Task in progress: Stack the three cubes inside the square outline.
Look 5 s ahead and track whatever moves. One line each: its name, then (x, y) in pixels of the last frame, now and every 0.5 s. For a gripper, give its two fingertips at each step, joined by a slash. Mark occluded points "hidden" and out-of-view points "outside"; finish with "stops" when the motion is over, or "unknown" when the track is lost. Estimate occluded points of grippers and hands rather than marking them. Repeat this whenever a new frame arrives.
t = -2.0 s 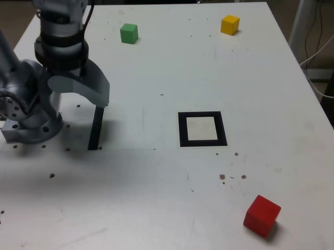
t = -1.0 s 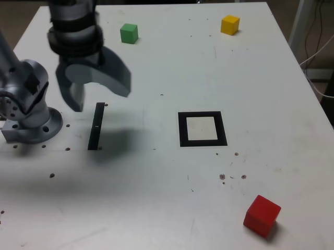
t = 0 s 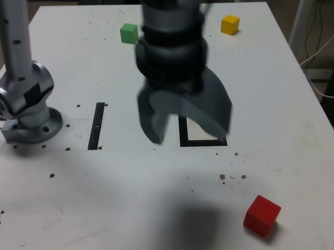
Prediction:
red cube: (262, 216) (262, 216) (262, 216) (262, 216) (262, 216) (262, 216) (248, 198) (231, 176) (214, 154) (203, 139) (194, 125)
gripper: (223, 144)/(165, 133) (277, 182)/(213, 163) (292, 215)/(235, 181) (282, 219)/(236, 184) (291, 236)/(246, 203) (269, 240)/(242, 220) (263, 234)/(245, 221) (251, 202)/(235, 192) (217, 174)/(202, 166) (208, 140)/(194, 133) (198, 137)/(185, 133)

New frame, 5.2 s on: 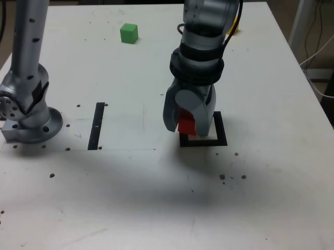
red cube: (190, 120) (195, 118) (200, 120) (204, 124) stops
gripper: (193, 132)/(181, 128) (204, 130)/(191, 126) (202, 133)/(190, 128) (233, 143)/(191, 129) (228, 111)/(182, 97) (246, 49)/(203, 37) (234, 8)/outside (244, 10)/outside (245, 28)/(217, 14) (244, 34)/(220, 22) (237, 31)/(224, 25)

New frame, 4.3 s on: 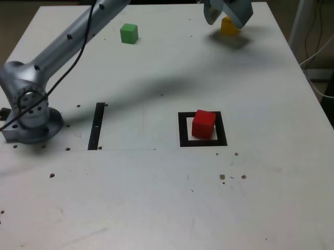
yellow cube: (230, 25) (230, 25) (230, 25) (229, 23) (225, 14) (227, 22) (220, 50) (195, 88) (201, 111) (203, 108) (203, 107)
gripper: (246, 33)/(219, 20) (240, 35)/(221, 25) (236, 29)/(228, 26) (232, 28)/(228, 27) (223, 15)/(219, 14) (234, 17)/(230, 16) (208, 54)/(202, 53) (186, 87)/(180, 86) (201, 118)/(195, 116) (200, 110)/(194, 109) (208, 108)/(200, 107)

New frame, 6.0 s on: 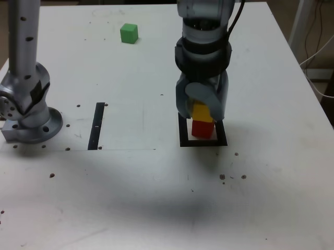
green cube: (129, 33) (129, 33) (129, 33) (129, 33) (129, 33) (129, 33) (129, 33) (129, 33) (125, 34) (136, 30) (147, 27)
gripper: (218, 115)/(198, 112) (240, 120)/(193, 111) (213, 65)/(165, 62) (183, 22)/(140, 19) (169, 6)/(130, 3) (154, 16)/(120, 14) (145, 29)/(115, 26) (137, 36)/(118, 33) (136, 41)/(119, 39) (134, 40)/(126, 39) (148, 32)/(139, 31)

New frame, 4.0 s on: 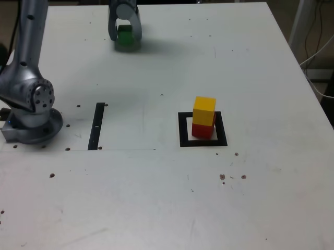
green cube: (125, 34) (136, 30) (147, 27) (165, 35) (182, 52) (192, 70) (202, 89) (201, 93) (204, 95) stops
gripper: (136, 41)/(119, 39) (134, 40)/(126, 39) (148, 32)/(139, 31) (173, 51)/(162, 49) (194, 62)/(182, 59) (208, 87)/(195, 83) (205, 99)/(193, 94) (217, 108)/(192, 98) (238, 109)/(190, 90) (213, 80)/(161, 64) (147, 93)/(99, 75)

